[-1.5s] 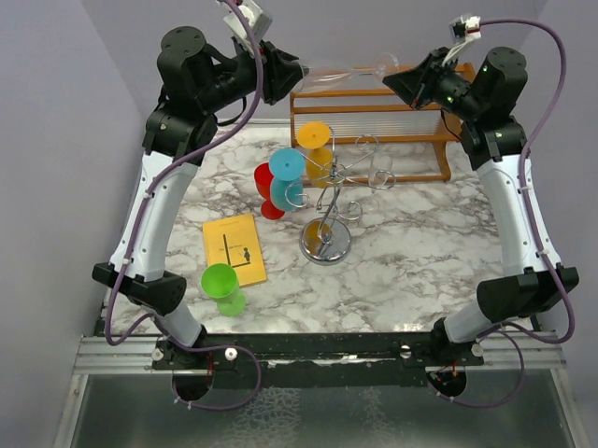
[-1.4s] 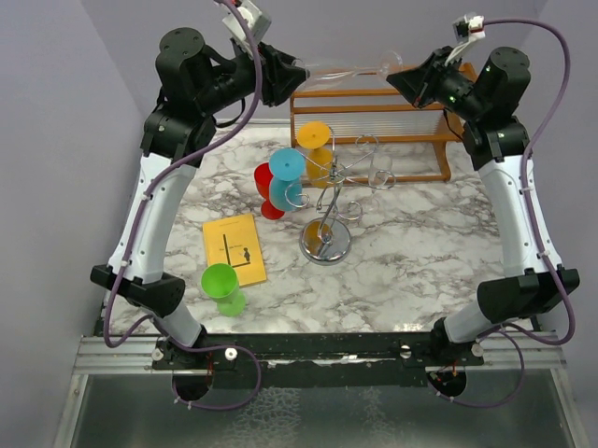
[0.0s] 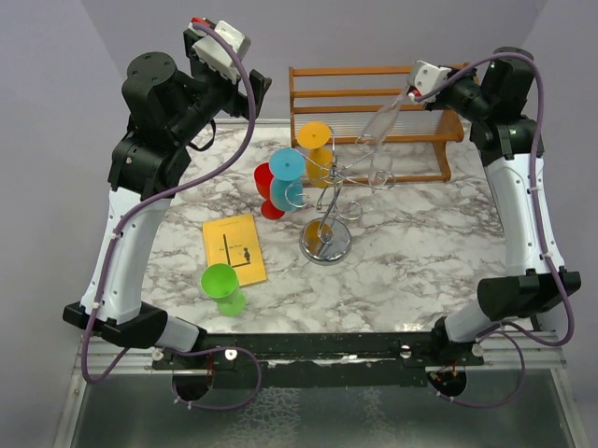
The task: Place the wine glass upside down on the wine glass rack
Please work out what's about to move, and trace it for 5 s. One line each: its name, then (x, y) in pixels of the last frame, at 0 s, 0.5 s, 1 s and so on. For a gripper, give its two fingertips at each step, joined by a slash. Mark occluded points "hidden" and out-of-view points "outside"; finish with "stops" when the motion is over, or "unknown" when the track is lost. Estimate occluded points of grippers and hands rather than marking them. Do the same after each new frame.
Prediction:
clear champagne flute: (386, 119) (369, 132) (355, 145) (353, 158) (350, 167) (352, 172) (360, 172) (366, 169) (366, 166) (361, 168) (362, 172)
robot's right gripper: (427, 72)/(429, 70) (394, 90)/(394, 87) (367, 108)/(367, 105) (364, 118)/(363, 116) (358, 127)/(357, 125) (358, 132)/(357, 130) (368, 133)/(367, 130) (378, 132)/(377, 130) (378, 125)/(378, 123) (368, 129)/(368, 127) (367, 138)/(366, 135)

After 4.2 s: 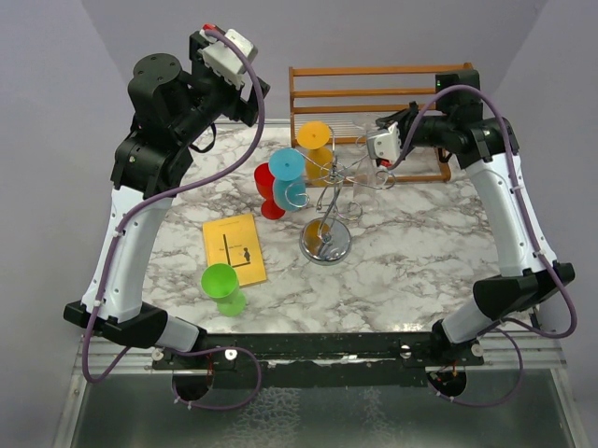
robot's left gripper: (234, 59)/(269, 86) (235, 61)/(269, 88) (236, 63)/(270, 90) (236, 67)/(269, 95) (234, 72)/(266, 100) (221, 80)/(255, 107) (189, 108)/(227, 131) (179, 147)/(214, 159) (219, 146)/(246, 148) (250, 159)/(266, 161) (259, 172)/(263, 173)
robot's right gripper: (375, 126)/(374, 123) (368, 132)/(367, 129) (367, 140)/(365, 135) (365, 146)/(363, 137) (363, 151)/(360, 140) (358, 156)/(356, 141) (368, 139)/(373, 116) (405, 136)/(423, 116) (437, 139)/(475, 120) (437, 147)/(474, 129) (434, 151)/(470, 133)

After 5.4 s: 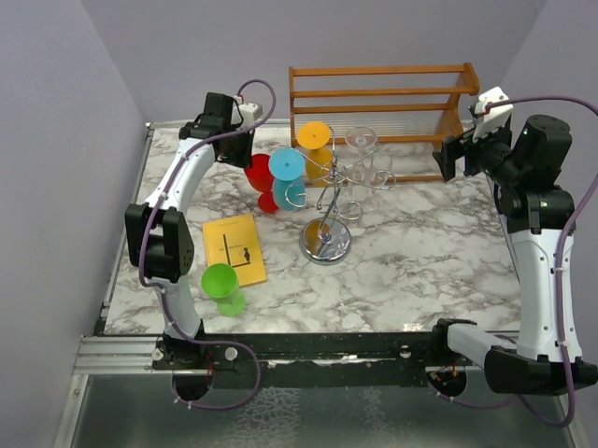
red wine glass: (263, 180) (236, 121) (226, 65) (282, 43) (318, 61) (355, 83) (362, 89) (364, 89) (388, 87) (412, 85) (443, 88)
robot's left gripper: (252, 165)/(252, 165) (218, 103)/(219, 104) (206, 55)/(208, 55) (247, 30)/(248, 31) (283, 45)/(284, 45) (326, 63)/(326, 64) (339, 69)/(340, 70) (342, 69)/(342, 70) (345, 72)/(346, 73) (328, 69)/(344, 85) (283, 54)/(315, 84)
robot's right gripper: (435, 151)/(470, 134) (441, 154)/(477, 135) (442, 153)/(478, 136) (434, 136)/(467, 118) (410, 110)/(432, 93) (398, 102)/(409, 94) (401, 103)/(406, 101) (402, 102)/(406, 102) (404, 102)/(405, 102) (440, 95)/(442, 95) (495, 87)/(497, 87)

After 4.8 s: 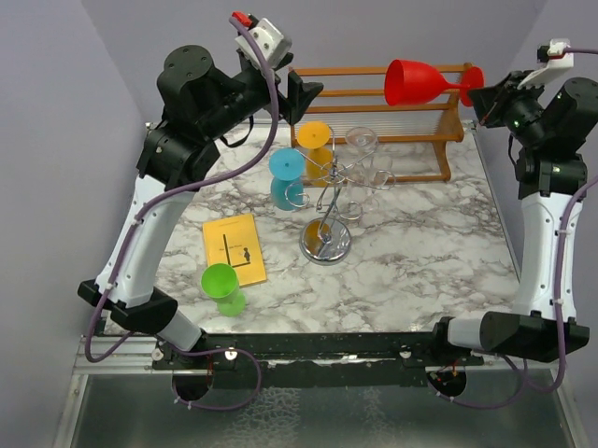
red wine glass: (428, 84) (458, 116) (443, 170) (419, 190) (396, 193) (381, 195) (372, 198) (371, 203) (377, 206) stops
robot's left gripper: (295, 57)/(323, 84) (273, 54)/(307, 84) (269, 53)/(302, 84) (263, 51)/(297, 81) (259, 50)/(293, 80) (255, 49)/(290, 78) stops
robot's right gripper: (471, 91)/(472, 90) (516, 99)/(519, 98) (485, 147)/(486, 146) (443, 154)/(443, 152) (414, 154)/(415, 152) (396, 154)/(396, 151) (380, 157)/(380, 155) (380, 162)/(380, 160) (391, 165)/(391, 163) stops

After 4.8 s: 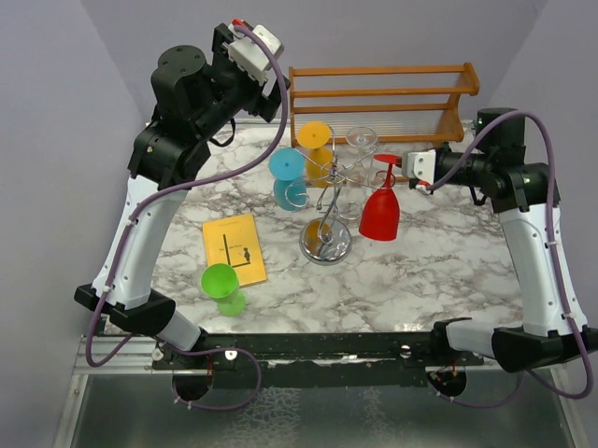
clear champagne flute: (377, 177) (377, 177) (377, 177) (377, 177) (377, 177) (377, 177) (377, 177) (377, 177) (378, 177) (409, 168) (444, 141)
robot's left gripper: (253, 51)/(287, 81) (253, 52)/(287, 81) (253, 53)/(287, 83) (252, 57)/(285, 88) (251, 67)/(283, 98) (245, 72)/(277, 102) stops
robot's right gripper: (396, 163)/(396, 161) (391, 165)/(391, 162) (392, 168)/(392, 161) (396, 170)/(397, 160) (408, 177)/(411, 160) (430, 157)/(447, 142) (402, 148)/(420, 140) (388, 155)/(399, 151) (387, 160)/(390, 158) (412, 153)/(414, 152) (474, 128)/(477, 127)

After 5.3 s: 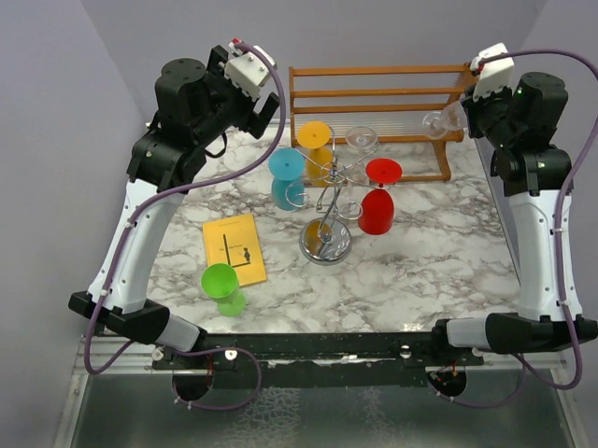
clear champagne flute: (448, 119) (419, 112) (390, 105) (370, 101) (369, 102) (369, 104) (367, 105) (355, 108) (338, 113) (320, 121) (317, 190)
robot's left gripper: (244, 76)/(275, 104) (242, 81)/(275, 101) (268, 80)/(293, 93) (294, 98)/(308, 102) (309, 105)/(318, 107) (314, 108)/(321, 109) (317, 108)/(318, 108) (303, 98)/(304, 99) (277, 83)/(278, 84) (264, 82)/(265, 84) (283, 137)/(283, 139)
robot's right gripper: (466, 105)/(469, 104) (446, 69)/(449, 67) (420, 74)/(422, 72) (411, 81)/(413, 79) (411, 81)/(412, 79) (409, 84)/(411, 82) (407, 87)/(409, 85) (399, 109)/(404, 99) (404, 111)/(415, 91) (419, 103)/(438, 83) (418, 108)/(437, 88)

